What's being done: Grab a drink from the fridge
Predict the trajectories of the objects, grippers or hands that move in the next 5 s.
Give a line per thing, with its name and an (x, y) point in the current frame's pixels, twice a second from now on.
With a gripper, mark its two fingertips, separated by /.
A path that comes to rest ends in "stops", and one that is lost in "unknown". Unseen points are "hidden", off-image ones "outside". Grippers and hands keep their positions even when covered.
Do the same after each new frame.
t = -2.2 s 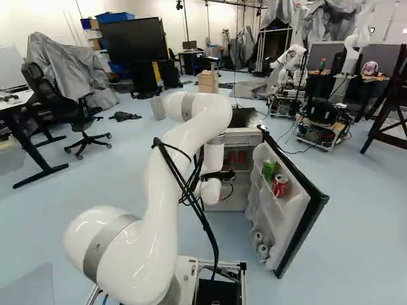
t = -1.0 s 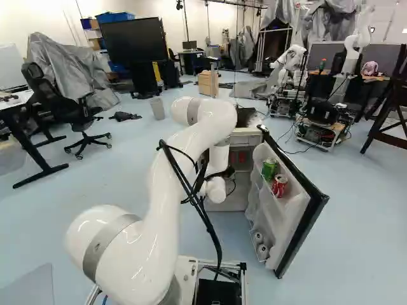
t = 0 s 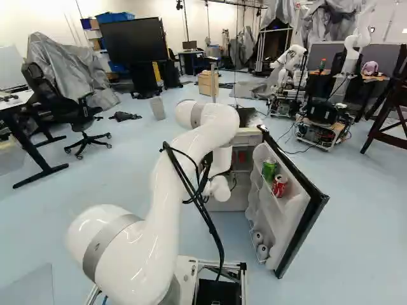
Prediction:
robot's right gripper: (208, 165)/(226, 163) (207, 164)/(226, 161) (207, 165)/(225, 161) (204, 165)/(222, 160) (204, 163)/(221, 159) (203, 163)/(220, 158) (203, 162)/(220, 157) (208, 160)/(214, 158) stops

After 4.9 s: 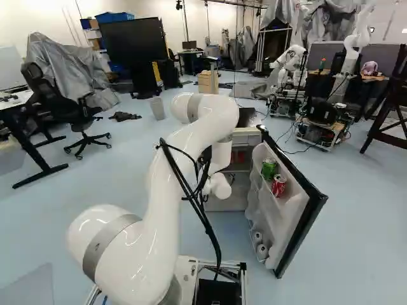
red soda can: hidden hidden hidden hidden hidden hidden (220, 159) (220, 155) (220, 152) (220, 148) (220, 142)
robot's right gripper: (207, 161)/(214, 160) (208, 162)/(215, 161) (208, 162)/(216, 161) (208, 163)/(217, 162) (211, 161)/(220, 160) (215, 156)/(224, 155) (217, 152)/(226, 152) (217, 150)/(226, 149) (217, 147)/(226, 146) (217, 142)/(227, 141) (217, 136)/(227, 134)

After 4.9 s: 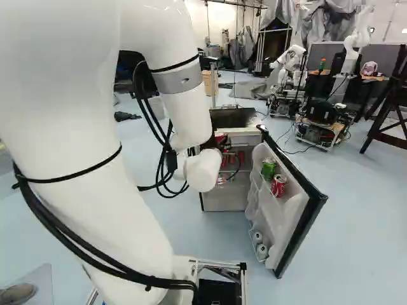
red soda can: (220, 144) (222, 137) (225, 131) (225, 125) (223, 120) (221, 121) (215, 119) (209, 117) (206, 119) stops
robot's right gripper: (217, 137)/(227, 135) (219, 131)/(229, 129) (223, 125)/(233, 124) (224, 118)/(233, 118) (223, 113)/(232, 113) (221, 115)/(230, 115) (215, 114)/(223, 114) (208, 111)/(216, 111) (205, 113)/(212, 113) stops

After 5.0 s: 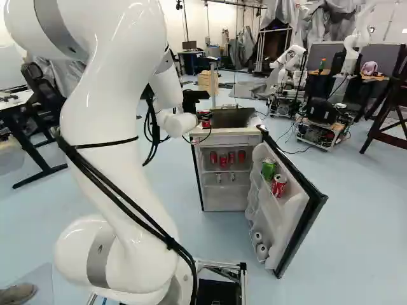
robot's right gripper: (204, 113)/(212, 113) (204, 113)/(212, 113) (204, 113)/(212, 113) (204, 113)/(212, 113) (202, 113)/(214, 114) (196, 113)/(218, 114) (193, 112)/(216, 113) (189, 109)/(213, 110) (194, 110)/(220, 112) (204, 111)/(230, 114) (214, 112)/(241, 115)

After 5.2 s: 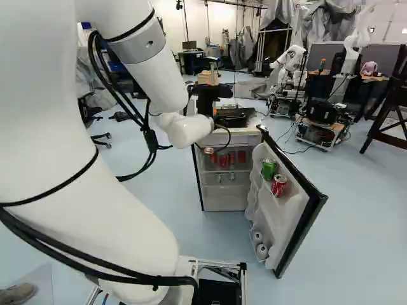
robot's right gripper: (219, 112)/(245, 116) (230, 117)/(256, 123) (242, 122)/(267, 131) (253, 123)/(278, 134) (262, 129)/(286, 143) (270, 135)/(293, 152) (278, 140)/(301, 158) (291, 142)/(314, 162) (299, 146)/(322, 167) (295, 148)/(317, 170) (290, 151)/(311, 173)

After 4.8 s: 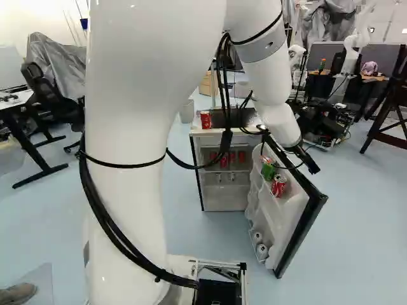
mini fridge door: (284, 203) (281, 204) (270, 204) (254, 204) (245, 200) (239, 197) (238, 198) (237, 197) (237, 195) (235, 192) (233, 189)
robot's right gripper: (292, 150)/(314, 172) (287, 153)/(308, 175) (282, 155)/(302, 177) (278, 157)/(298, 179) (276, 159)/(295, 181) (273, 161)/(292, 185) (266, 165)/(286, 189) (257, 169)/(277, 193) (245, 172)/(267, 195) (234, 174)/(256, 196) (222, 174)/(246, 194)

